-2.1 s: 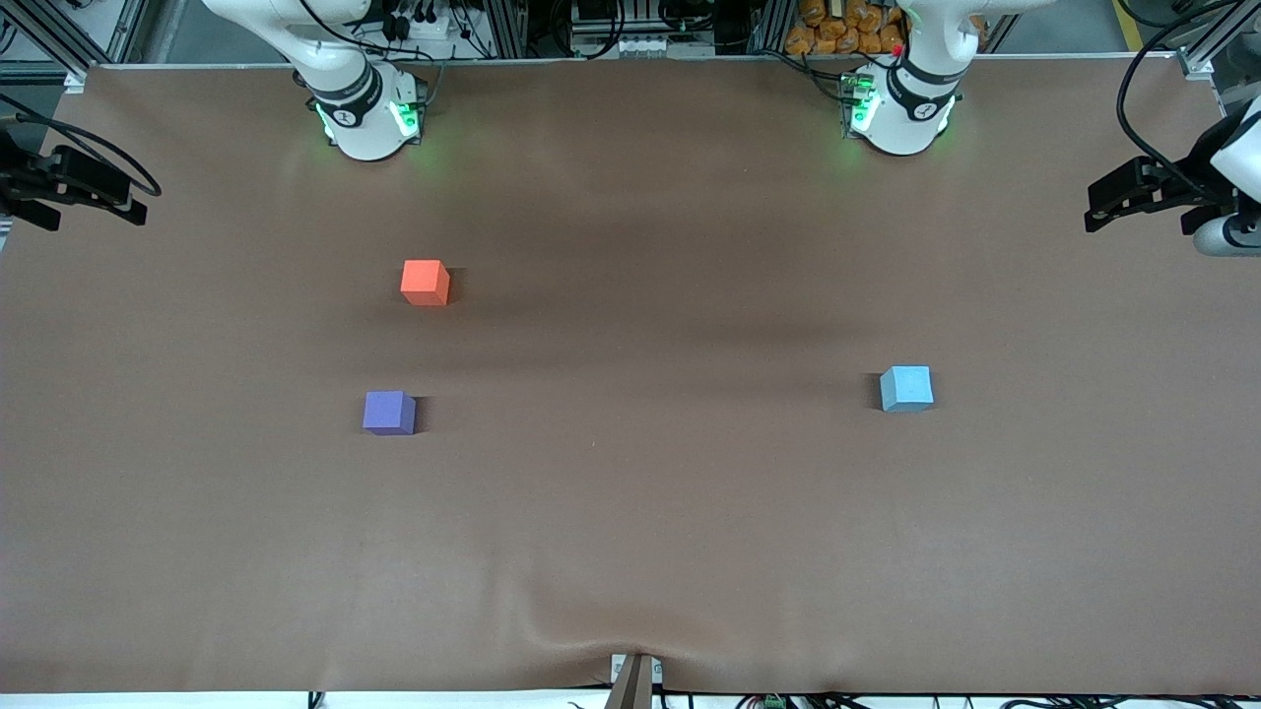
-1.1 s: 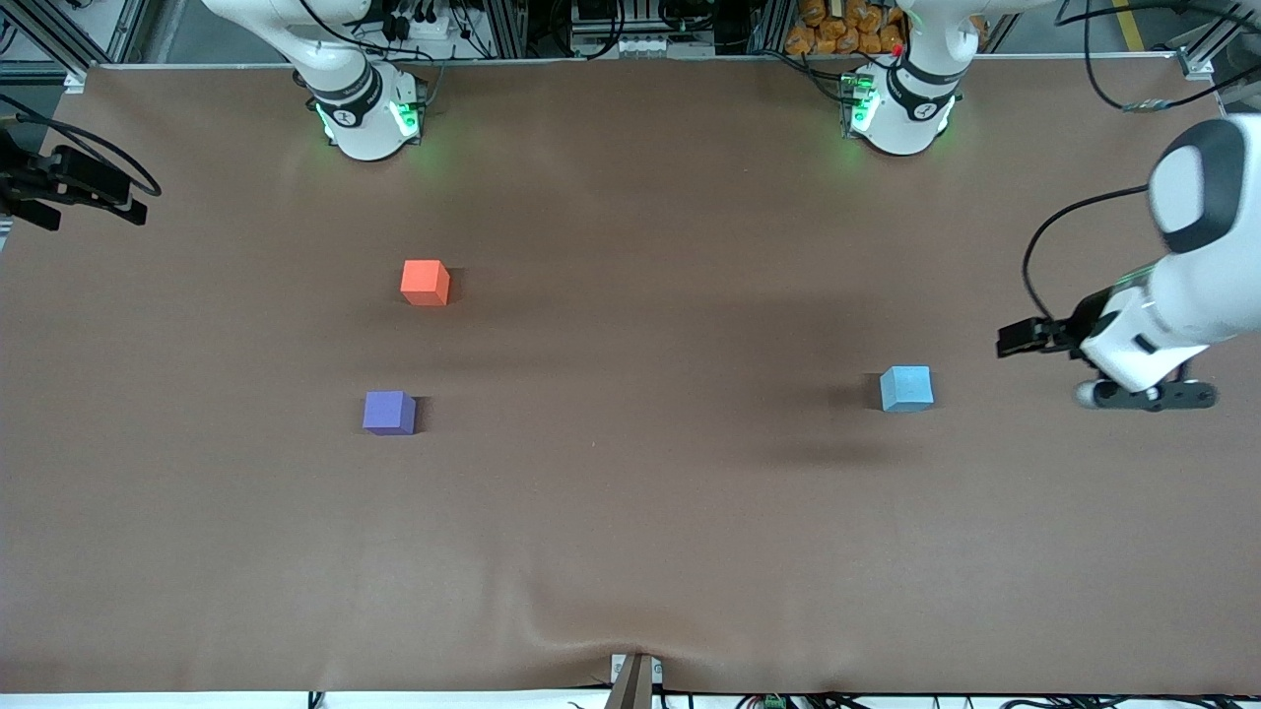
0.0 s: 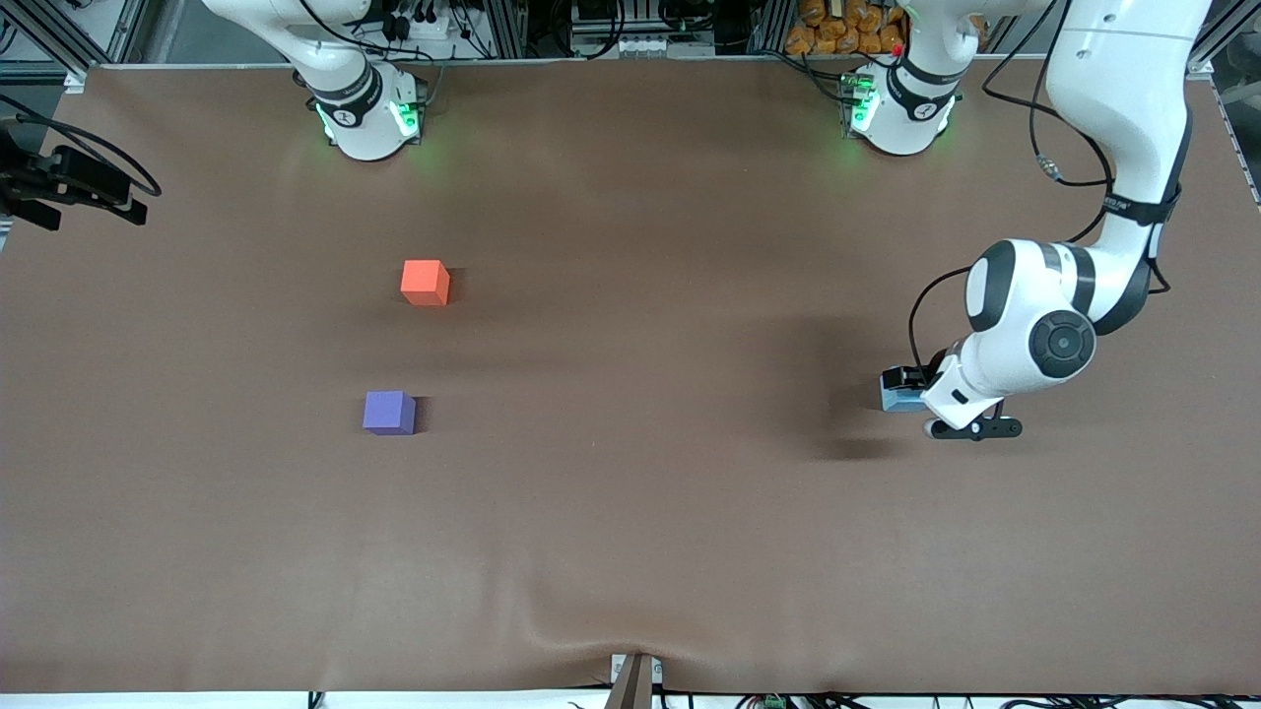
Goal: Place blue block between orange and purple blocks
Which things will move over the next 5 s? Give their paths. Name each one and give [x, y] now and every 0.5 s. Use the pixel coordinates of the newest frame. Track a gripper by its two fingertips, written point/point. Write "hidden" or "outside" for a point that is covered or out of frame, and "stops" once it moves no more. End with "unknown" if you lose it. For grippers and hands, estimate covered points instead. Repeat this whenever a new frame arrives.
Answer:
light blue block: [906, 388] [906, 388] [911, 399] [936, 393] [864, 378] hidden hidden [597, 335] stops
robot's left gripper: [893, 385]/[946, 383] [884, 385]/[936, 383] [896, 395]/[927, 394] [932, 398]/[964, 395] [853, 375]/[888, 371] [706, 355]/[740, 350] [606, 328]/[637, 324] [582, 323]/[611, 322] [569, 329]/[618, 329] [560, 341]/[620, 339] [742, 408]/[808, 389]
robot's right gripper: [62, 222]/[142, 216] [62, 221]/[142, 216] [62, 221]/[142, 216] [62, 221]/[142, 216] [62, 221]/[142, 216] [62, 221]/[142, 216] [62, 221]/[142, 216] [68, 225]/[147, 219] [129, 274]/[198, 269] [235, 300]/[299, 301] [357, 309]/[419, 313]

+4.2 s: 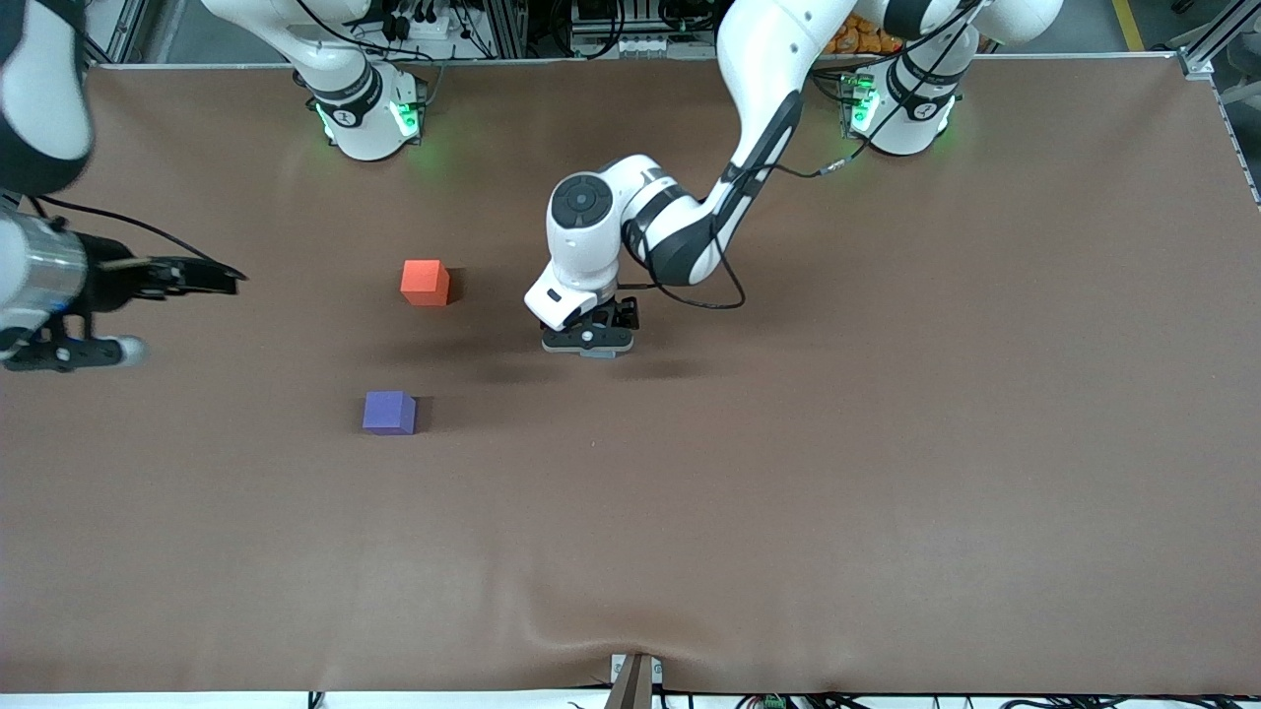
light blue block: [597, 335] [597, 335] [597, 335] [597, 335] [597, 335] [597, 335] [588, 339] [515, 344] [418, 334] stops
robot's left gripper: [562, 335]/[615, 334] [629, 368]/[694, 356] [844, 430]/[911, 408] [1001, 388]/[1067, 362] [1078, 339]/[1154, 329] [1044, 286]/[1128, 286] [1065, 209]/[1153, 212] [1052, 189]/[1139, 197] [1055, 192]/[1141, 199] [1067, 194]/[1156, 199] [1074, 192]/[1164, 197]
robot's right gripper: [170, 293]/[236, 287] [284, 304]/[347, 305] [437, 312]/[497, 316] [537, 327]/[591, 330] [560, 326]/[612, 327] [570, 329]/[620, 332] [579, 338]/[611, 340] [495, 341]/[528, 345] [384, 327]/[415, 329] [390, 330]/[418, 332] [398, 338]/[425, 340]

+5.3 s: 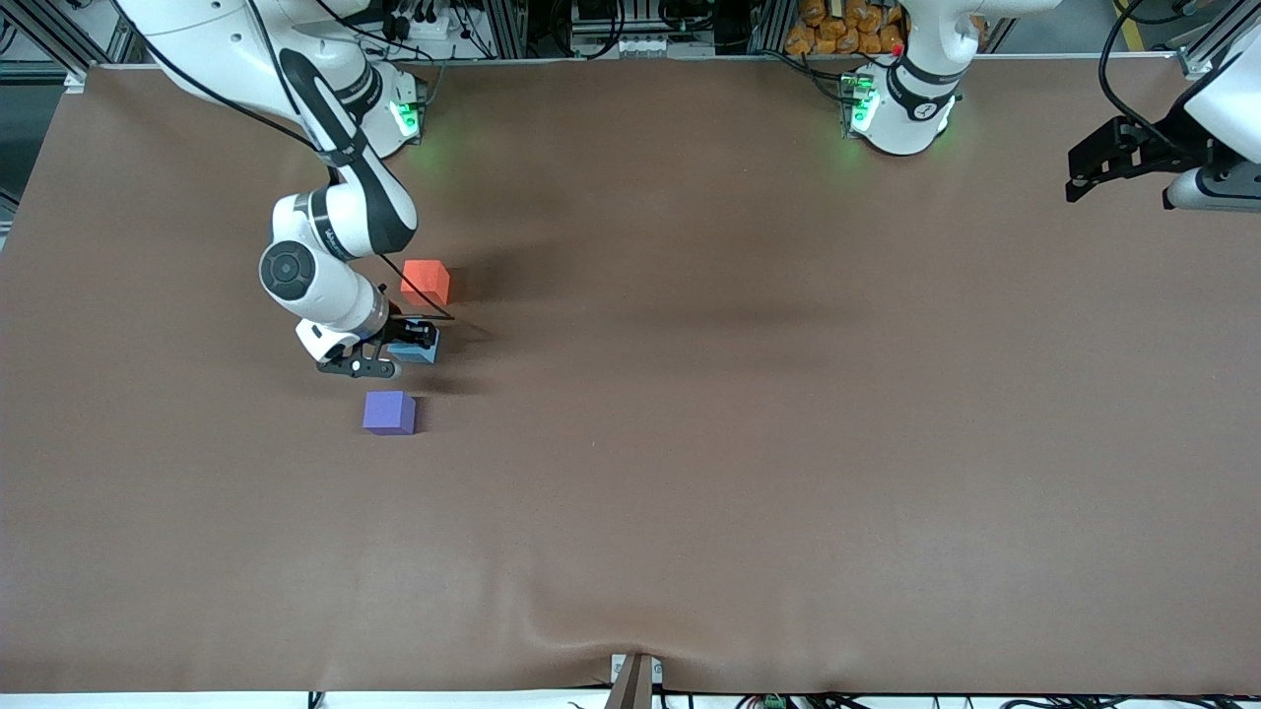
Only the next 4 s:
robot's left gripper: [1072, 195]/[1161, 200] [1070, 196]/[1160, 201] [1063, 204]/[1152, 210] [1066, 204]/[1155, 210] [1073, 205]/[1162, 210] [1073, 208]/[1162, 212] [1104, 218]/[1193, 218] [1120, 221]/[1209, 219] [1115, 221]/[1204, 220]
robot's right gripper: [399, 342]/[426, 344] [390, 345]/[417, 347] [381, 349]/[429, 353] [314, 350]/[376, 356] [136, 312]/[204, 321] [50, 227]/[127, 235] [83, 214]/[163, 220] [57, 217]/[140, 218] [56, 222]/[140, 223]

